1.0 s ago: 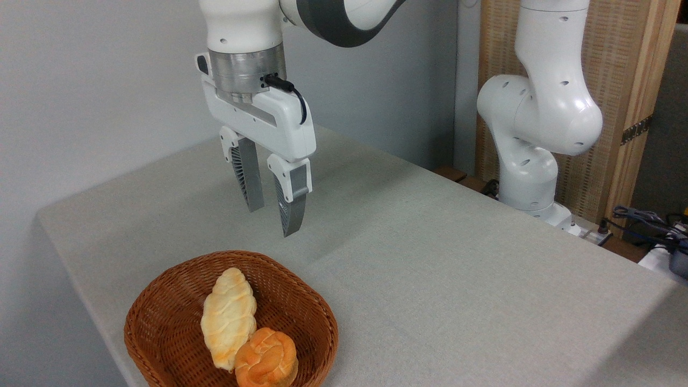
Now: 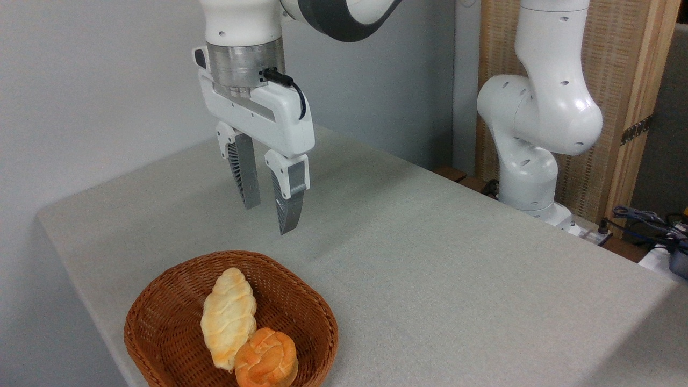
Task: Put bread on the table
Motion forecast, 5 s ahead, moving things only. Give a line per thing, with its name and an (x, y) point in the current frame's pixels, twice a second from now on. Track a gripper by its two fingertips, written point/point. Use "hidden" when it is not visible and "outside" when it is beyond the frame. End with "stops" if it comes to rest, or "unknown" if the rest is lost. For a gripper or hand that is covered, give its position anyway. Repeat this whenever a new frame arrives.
round orange bread roll: (267, 360) (267, 360) (267, 360) (267, 360) (267, 360) (265, 357) (263, 355) (250, 320) (254, 258) (277, 220) (295, 241)
robot gripper: (251, 206)/(286, 232) (248, 210)/(282, 238) (232, 257)/(263, 291) (242, 296)/(273, 332) (252, 334)/(282, 372) (254, 344)/(283, 379) (256, 346)/(275, 371) (243, 312)/(261, 336) (246, 252)/(264, 272) (265, 213)/(283, 229) (264, 213)/(284, 233)

